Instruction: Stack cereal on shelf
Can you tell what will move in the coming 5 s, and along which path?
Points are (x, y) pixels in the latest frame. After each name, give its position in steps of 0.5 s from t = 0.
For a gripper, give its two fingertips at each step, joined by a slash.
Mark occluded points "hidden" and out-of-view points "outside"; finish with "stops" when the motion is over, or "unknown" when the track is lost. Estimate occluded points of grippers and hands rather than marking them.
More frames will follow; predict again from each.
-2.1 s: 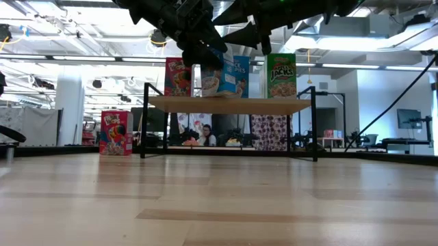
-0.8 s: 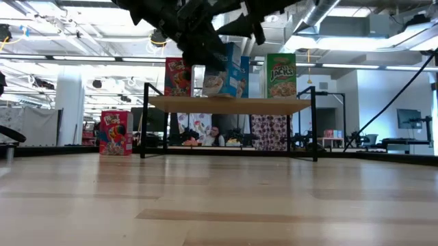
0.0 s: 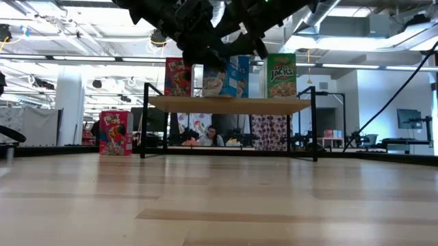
robot's left gripper: (224, 65)/(226, 53) (221, 68)/(223, 56) (218, 72)/(219, 61) (223, 79)/(225, 69) (216, 80)/(219, 69) (205, 72)/(206, 62) (209, 70)/(211, 61) (213, 69)/(216, 60) (210, 78)/(212, 68) (214, 75)/(218, 67) (218, 74)/(223, 66)
robot's right gripper: (206, 44)/(217, 60) (213, 57)/(226, 69) (215, 58)/(229, 69) (215, 59)/(230, 70) (215, 59)/(230, 71) (218, 50)/(232, 63) (221, 20)/(234, 34) outside/(231, 6) outside/(232, 6) stops

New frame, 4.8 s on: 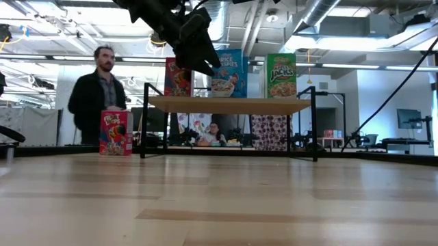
robot's left gripper: (215, 74)/(220, 66) (220, 82)/(225, 74) (218, 78)/(222, 71) (212, 82)/(215, 80) (218, 77)/(222, 74) (215, 78)/(220, 75) (199, 57)/(204, 52) (183, 40)/(187, 32) (180, 42)/(183, 34) stops
robot's right gripper: outside/(233, 8) outside/(233, 8) outside/(234, 9) outside/(234, 9) outside/(234, 9) outside/(234, 9) outside/(229, 6) (228, 23)/(235, 35) (225, 49)/(234, 57) (223, 64)/(232, 69) (225, 81)/(235, 83)

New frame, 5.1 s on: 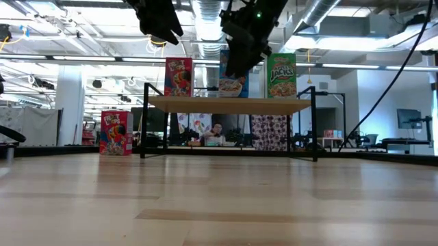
robot's right gripper: (226, 81)/(236, 82) (224, 81)/(235, 83) (224, 78)/(235, 81) (236, 48)/(245, 53) (264, 19)/(270, 26) (282, 18)/(290, 29) (291, 47)/(300, 54) (285, 53)/(295, 60) (285, 54)/(294, 61) (279, 12)/(285, 28) (272, 2)/(278, 14)

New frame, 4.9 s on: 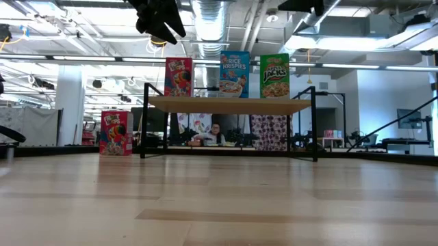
robot's right gripper: outside/(277, 10) (274, 26)/(279, 32) (271, 54)/(274, 53) (274, 64)/(277, 58) (279, 67)/(283, 60) (283, 69)/(287, 61) (282, 66)/(286, 59) (294, 49)/(301, 44) (297, 64)/(304, 60) (294, 69)/(301, 65) (299, 66)/(305, 62)

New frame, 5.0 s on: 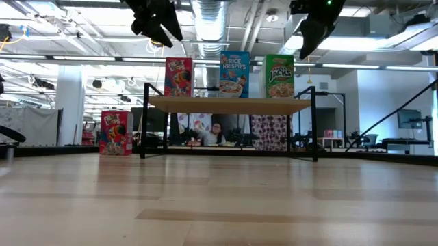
robot's left gripper: (174, 45)/(182, 39) (157, 38)/(166, 37) (144, 13)/(153, 11) outside outside outside/(134, 4) (115, 14)/(130, 15) (131, 34)/(132, 30) (115, 50)/(110, 45) (106, 71)/(101, 69) (113, 90)/(110, 92)
robot's right gripper: (299, 66)/(305, 62) (298, 52)/(305, 49) (302, 54)/(308, 51) stops

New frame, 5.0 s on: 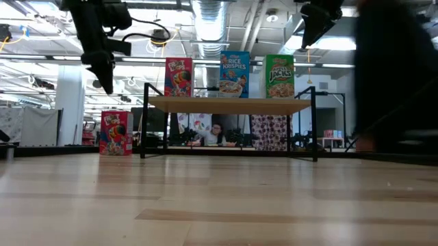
red Froot Loops box: (116, 133) (116, 133) (116, 133) (116, 133) (115, 133) (110, 131) (114, 106) (118, 75) (128, 52) (147, 49) (165, 46)
robot's left gripper: (113, 90)/(110, 92) (114, 103)/(112, 105) (116, 109)/(114, 112) (117, 119)/(115, 122) (117, 120)/(115, 122) (114, 119)/(114, 121) (119, 104)/(118, 105) (121, 67)/(122, 66) (128, 37)/(129, 35) (147, 25)/(147, 20) (167, 35)/(166, 30)

